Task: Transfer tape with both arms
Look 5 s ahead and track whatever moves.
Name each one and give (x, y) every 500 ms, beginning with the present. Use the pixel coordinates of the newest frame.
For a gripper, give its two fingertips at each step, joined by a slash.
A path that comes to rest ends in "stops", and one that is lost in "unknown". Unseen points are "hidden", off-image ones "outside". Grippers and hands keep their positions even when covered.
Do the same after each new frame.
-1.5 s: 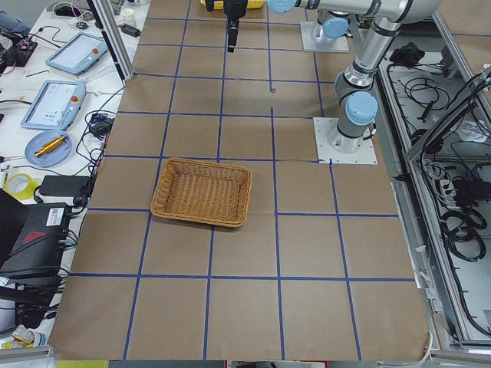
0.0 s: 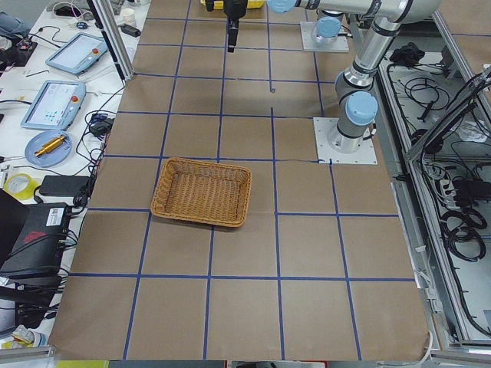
robot's right gripper: outside outside outside outside outside outside outside outside outside (215, 45)/(216, 43) (218, 65)/(220, 63)

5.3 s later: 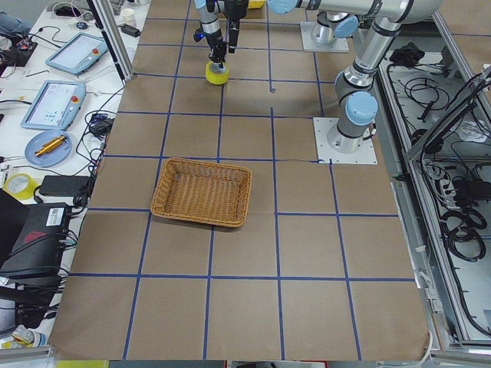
yellow tape roll: (217, 73) (218, 75) (219, 75) (219, 75) (219, 75) (219, 75) (216, 74) (213, 72) (208, 81) (205, 110) (208, 152)
robot's left gripper: (231, 54)/(232, 38) (231, 54)/(232, 38) (222, 63)/(222, 47) (217, 69)/(217, 53) (218, 78)/(218, 63) (219, 86)/(218, 72) (221, 86)/(221, 78) (218, 79)/(218, 76) (206, 87)/(207, 84) (202, 123)/(203, 119) (202, 162)/(204, 158)
robot's right gripper: (222, 68)/(224, 65) (221, 68)/(226, 62) (216, 39)/(223, 29) (226, 1)/outside outside outside outside outside stops

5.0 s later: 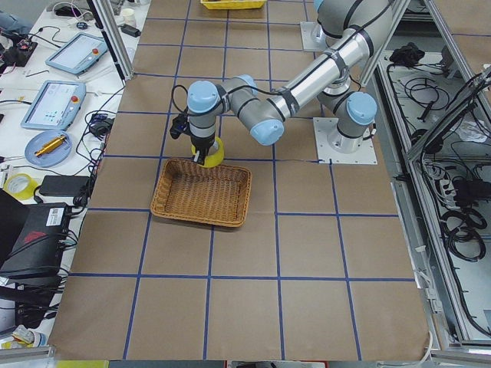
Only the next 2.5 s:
yellow tape roll: (208, 152) (207, 178) (205, 192) stops
robot's left gripper: (202, 162)/(204, 158) (201, 197)/(203, 192) (195, 200)/(200, 190) (194, 170)/(201, 150) (203, 96)/(208, 79) (226, 50)/(227, 34)

